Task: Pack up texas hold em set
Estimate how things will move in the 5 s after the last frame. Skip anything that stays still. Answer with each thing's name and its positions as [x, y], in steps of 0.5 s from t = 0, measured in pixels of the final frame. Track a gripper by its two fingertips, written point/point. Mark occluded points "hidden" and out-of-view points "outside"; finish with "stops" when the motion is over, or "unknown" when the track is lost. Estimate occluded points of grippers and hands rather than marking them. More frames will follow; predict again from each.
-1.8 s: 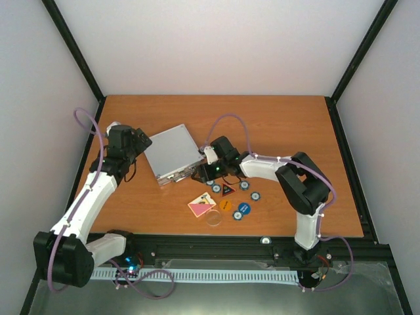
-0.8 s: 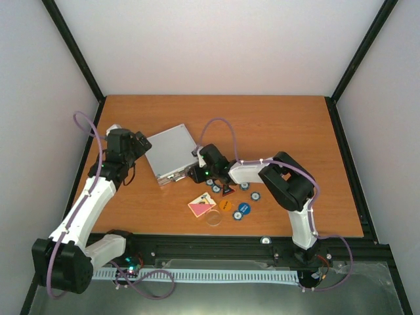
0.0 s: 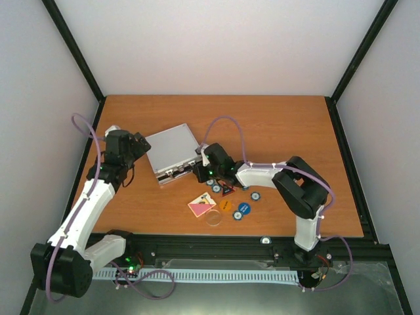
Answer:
robot's right gripper: [193, 171]/[194, 171] [191, 163]/[191, 163] [184, 163]/[197, 159] [192, 173]/[201, 171] [190, 174]/[200, 172] [190, 174]/[195, 173] [192, 173]/[194, 172] [194, 176]/[196, 175] [194, 174]/[197, 173] [192, 170]/[195, 169] [190, 163]/[193, 162]

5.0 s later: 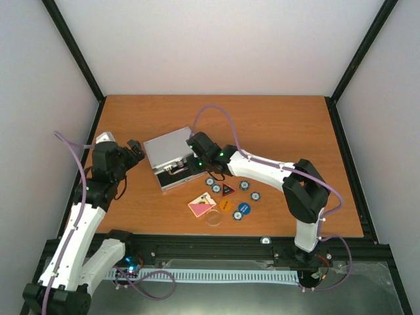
blue and white poker chip: [210, 182] [210, 182] [211, 185] [213, 190] stops
blue and white poker chip: [216, 188] [216, 189] [217, 192] [219, 198] stops
robot's left gripper: [118, 156]/[139, 142] [125, 155]/[145, 147] [138, 164]/[156, 160] [142, 169]/[159, 164] [143, 167]/[160, 161] [143, 163]/[160, 155] [131, 159]/[147, 148] [129, 159]/[145, 147] [128, 158]/[144, 146] [127, 156]/[143, 144] [126, 155]/[143, 143]
robot's right gripper: [190, 163]/[193, 163] [186, 152]/[189, 152] [178, 132]/[180, 132] [176, 132]/[178, 131] [171, 128]/[173, 128] [170, 128]/[173, 128] [166, 127]/[173, 124] [164, 127]/[175, 124] [163, 124]/[183, 118] [186, 139]/[207, 135] [194, 162]/[213, 156]

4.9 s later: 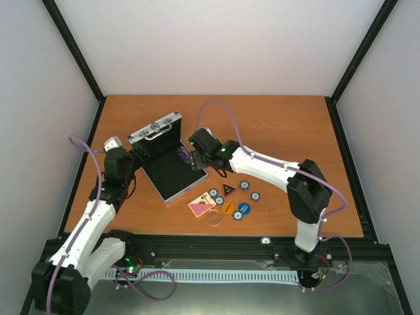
robot's left gripper: [127, 156]/[143, 143] [126, 154]/[142, 141] [124, 152]/[141, 138] [120, 150]/[139, 134] [119, 148]/[138, 133] [119, 150]/[138, 134] [119, 147]/[138, 131] [120, 152]/[139, 136] [119, 152]/[139, 137] [118, 158]/[138, 142] [117, 163]/[137, 147]
robot's right gripper: [193, 158]/[212, 153] [197, 175]/[215, 169] [198, 176]/[215, 170] [198, 176]/[215, 170] [198, 175]/[215, 170] [198, 175]/[216, 169] [198, 175]/[216, 169] [194, 168]/[211, 162] [192, 171]/[209, 165] stops

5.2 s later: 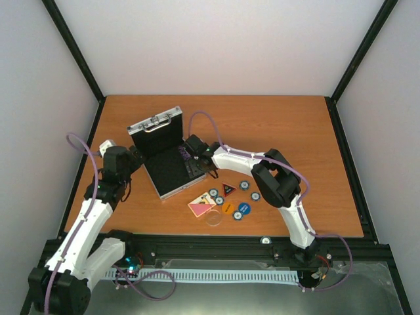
blue and white poker chip: [244, 185] [244, 185] [244, 185] [244, 185] [244, 185] [244, 185] [244, 185] [242, 185] [238, 183] [235, 182] [234, 181]
robot's right gripper: [191, 170]/[209, 164] [189, 166]/[207, 160] [200, 159]/[219, 154] [240, 174]/[257, 173] [243, 180]/[258, 179] [239, 182]/[254, 180] [238, 184]/[252, 182] [236, 185]/[251, 182] [238, 183]/[252, 180] [239, 187]/[253, 184] [238, 187]/[251, 184]

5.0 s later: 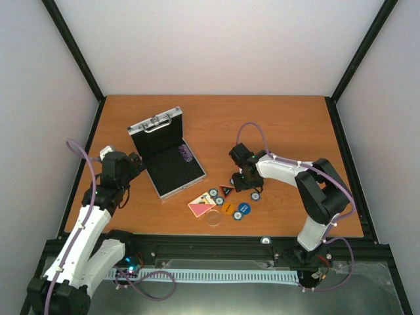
robot's left gripper: [117, 171]/[138, 156] [117, 171]/[138, 156] [117, 172]/[138, 157] [122, 170]/[143, 158] [131, 171]/[151, 160] [139, 176]/[157, 168] [150, 176]/[168, 172] [162, 176]/[182, 175] [170, 172]/[193, 172] [180, 167]/[202, 170] [183, 164]/[204, 168]
robot's right gripper: [238, 187]/[251, 184] [240, 186]/[250, 184] [241, 186]/[250, 184] [239, 180]/[248, 179] [229, 175]/[238, 174] [217, 164]/[225, 164] [214, 161]/[221, 162] [209, 156]/[216, 158] [204, 153]/[210, 157] [200, 154]/[206, 158] [196, 155]/[202, 158]

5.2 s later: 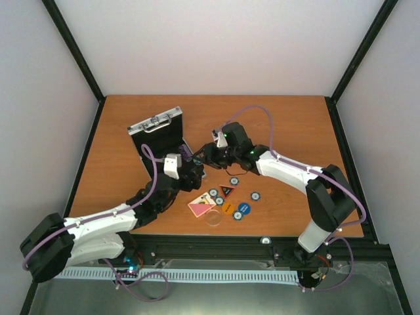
robot's left gripper: [182, 162]/[203, 166] [183, 160]/[202, 162] [184, 157]/[200, 158] [189, 154]/[201, 155] [194, 153]/[196, 153] [190, 153]/[191, 154] [189, 155]/[190, 155] [192, 164]/[194, 164] [194, 167]/[195, 168] [191, 169]/[193, 169] [199, 165]/[200, 166]
robot's right gripper: [193, 157]/[200, 160] [190, 156]/[196, 160] [189, 155]/[195, 160] [189, 155]/[195, 159] [189, 155]/[194, 159] [185, 155]/[197, 162] [185, 151]/[201, 159] [195, 145]/[214, 150] [214, 146]/[235, 149] [219, 150]/[240, 153] [222, 151]/[243, 154]

